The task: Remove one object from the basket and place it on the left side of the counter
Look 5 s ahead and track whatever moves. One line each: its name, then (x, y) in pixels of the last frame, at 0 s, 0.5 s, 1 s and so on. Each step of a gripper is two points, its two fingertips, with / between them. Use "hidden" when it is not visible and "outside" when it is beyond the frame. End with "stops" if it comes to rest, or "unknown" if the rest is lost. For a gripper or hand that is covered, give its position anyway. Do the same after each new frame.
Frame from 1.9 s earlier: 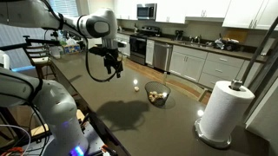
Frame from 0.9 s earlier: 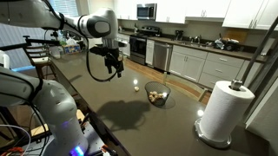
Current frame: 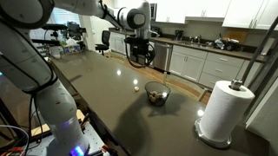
gripper: (148, 66)/(138, 63) (153, 70)/(143, 67) (154, 77)/(145, 73) (156, 84)/(147, 79) (154, 89)/(147, 82) (156, 91)/(148, 84) (158, 92)/(150, 85) (161, 91)/(154, 85) (161, 94)/(154, 87) (160, 96)/(153, 90) (160, 98)/(153, 91)

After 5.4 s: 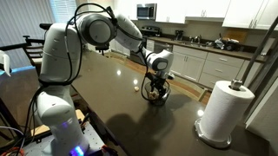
gripper: (159, 99)/(152, 92) (158, 100)/(153, 96) (156, 100)/(154, 98) (156, 96)/(156, 96) (156, 92)/(156, 92) (158, 94)/(154, 91) (160, 96)/(153, 91) (160, 98)/(154, 93) (159, 98)/(155, 96) stops

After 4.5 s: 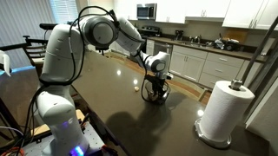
small beige garlic bulb: (157, 97) (157, 97) (157, 95) (156, 90) (154, 85) (150, 81) (145, 78) (141, 78) (137, 80) (135, 81) (135, 87)
gripper: (158, 100)/(155, 97) (158, 99)/(156, 97) (158, 97)/(156, 96) (157, 93)/(156, 92) (156, 88)/(154, 87) (152, 83)/(150, 82) (146, 80)/(144, 79) (142, 79)/(140, 78) (138, 81)/(135, 80) (135, 81)/(133, 81) (135, 82)/(132, 81)

